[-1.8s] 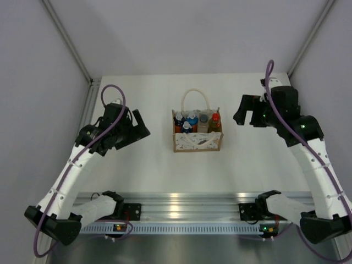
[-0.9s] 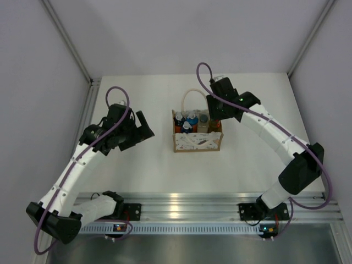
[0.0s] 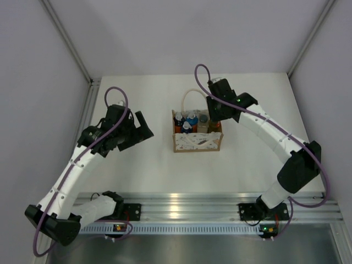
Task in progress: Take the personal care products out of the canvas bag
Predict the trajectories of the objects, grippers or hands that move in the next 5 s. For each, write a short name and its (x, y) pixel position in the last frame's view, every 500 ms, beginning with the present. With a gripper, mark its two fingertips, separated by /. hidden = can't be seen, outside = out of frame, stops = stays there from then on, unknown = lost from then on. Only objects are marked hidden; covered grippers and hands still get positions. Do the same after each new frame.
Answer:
yellow bottle with red cap: (215, 125) (215, 125) (215, 124) (218, 116) (226, 105) (242, 116) (249, 129) (248, 127) stops
robot's right gripper: (212, 118)/(218, 117) (212, 118)/(218, 117) (213, 117)/(219, 116) (218, 99)/(224, 98) (229, 81)/(235, 80) (243, 99)/(250, 99) (252, 115)/(258, 115) (248, 109)/(262, 109) (214, 100)/(227, 97) (198, 112)/(211, 112) (198, 121)/(210, 120)

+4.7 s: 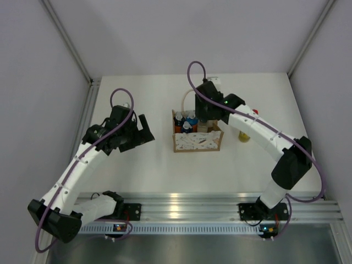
clear bottle with dark cap: (203, 124) (203, 124) (204, 125) (206, 124) (213, 117) (224, 106) (242, 101) (239, 105) (234, 113) stops
robot's left gripper: (134, 146)/(153, 138) (134, 146)/(153, 138) (134, 145)/(153, 138) (133, 145)/(153, 139) (133, 145)/(153, 139) (134, 146)/(153, 139) (134, 146)/(153, 139) (134, 146)/(153, 139) (137, 145)/(156, 139) (147, 131)/(167, 128) (174, 123)/(192, 126)
robot's right gripper: (199, 115)/(212, 115) (198, 122)/(209, 122) (200, 129)/(209, 128) (201, 128)/(210, 127) (204, 117)/(213, 116) (220, 101)/(230, 102) (246, 92)/(255, 96) (237, 97)/(247, 98) (231, 109)/(240, 109) (229, 102)/(242, 102) (240, 88)/(256, 90)

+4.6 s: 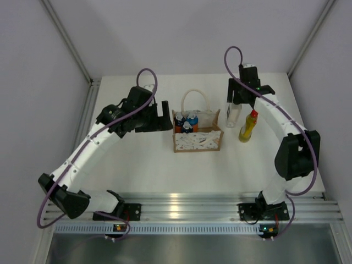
orange pump bottle with navy top: (186, 133) (186, 133) (186, 133) (186, 133) (186, 133) (186, 133) (186, 133) (186, 133) (186, 130) (183, 123) (162, 116)
robot's left gripper: (152, 128)/(172, 127) (177, 123)/(194, 125) (181, 122)/(193, 122) (181, 125)/(191, 125) (182, 124)/(191, 123) (184, 124)/(189, 124) (184, 124)/(189, 124) (185, 124)/(189, 125) (183, 119)/(187, 119) (179, 109)/(184, 109) (152, 95)/(157, 94)
robot's right gripper: (230, 99)/(244, 99) (240, 93)/(256, 95) (238, 114)/(252, 116) (237, 115)/(251, 117) (237, 115)/(251, 117) (237, 116)/(251, 117) stops

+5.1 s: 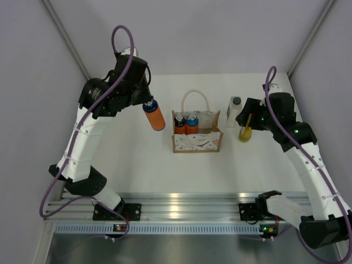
orange pump bottle with navy top: (154, 114) (146, 123) (144, 118) (144, 117) (144, 117) hidden hidden hidden hidden hidden hidden
robot's left gripper: (144, 95)/(149, 94) (139, 107)/(144, 106) (137, 104)/(141, 103) (133, 103)/(147, 98) (135, 98)/(155, 91) (144, 125)/(164, 121) (143, 137)/(163, 133) (145, 138)/(165, 136) stops
robot's right gripper: (238, 118)/(252, 120) (238, 118)/(252, 120) (236, 118)/(251, 120) (231, 119)/(245, 120) (204, 111)/(216, 111) (191, 109)/(202, 110) (187, 113)/(196, 113) (189, 115)/(195, 115) stops

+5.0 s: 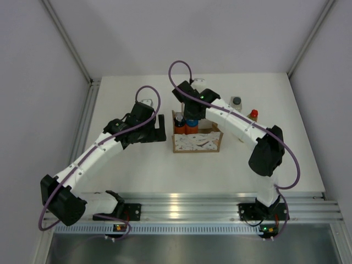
orange pump bottle with light blue top: (192, 125) (192, 125) (193, 124) (194, 121) (197, 115) (209, 108) (220, 116) (231, 130) (238, 139) stops
robot's left gripper: (145, 139)/(165, 137) (145, 138)/(165, 137) (146, 139)/(165, 137) (146, 139)/(166, 138) (146, 139)/(166, 138) (146, 139)/(166, 138) (146, 139)/(166, 138) (148, 135)/(167, 133) (151, 124)/(171, 122) (162, 112)/(182, 111) (175, 112)/(185, 112)
robot's right gripper: (191, 116)/(194, 117) (191, 117)/(195, 116) (191, 116)/(194, 115) (192, 110)/(196, 109) (195, 101)/(199, 100) (208, 91)/(212, 90) (243, 94)/(247, 94) (243, 120)/(247, 120) (241, 126)/(245, 127) (237, 120)/(253, 122) (242, 114)/(263, 116)

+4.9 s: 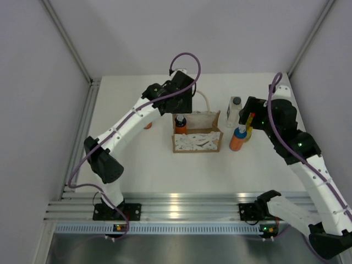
orange pump bottle with navy top: (180, 125) (180, 125) (180, 125) (180, 125) (182, 125) (183, 120) (178, 112) (162, 118) (152, 124) stops
robot's left gripper: (174, 109)/(187, 109) (175, 115)/(184, 115) (177, 116)/(183, 116) (178, 116)/(182, 116) (180, 115)/(184, 115) (181, 108)/(186, 108) (171, 92)/(176, 92) (145, 90)/(150, 89) (146, 111)/(150, 110) (147, 114)/(151, 113) (141, 113)/(160, 109)
robot's right gripper: (241, 111)/(262, 114) (238, 117)/(259, 119) (235, 119)/(256, 120) (234, 120)/(253, 120) (234, 120)/(253, 120) (234, 120)/(253, 120) (234, 120)/(254, 120) (234, 120)/(254, 120) (237, 112)/(259, 112) (240, 109)/(263, 108) (245, 103)/(269, 102)

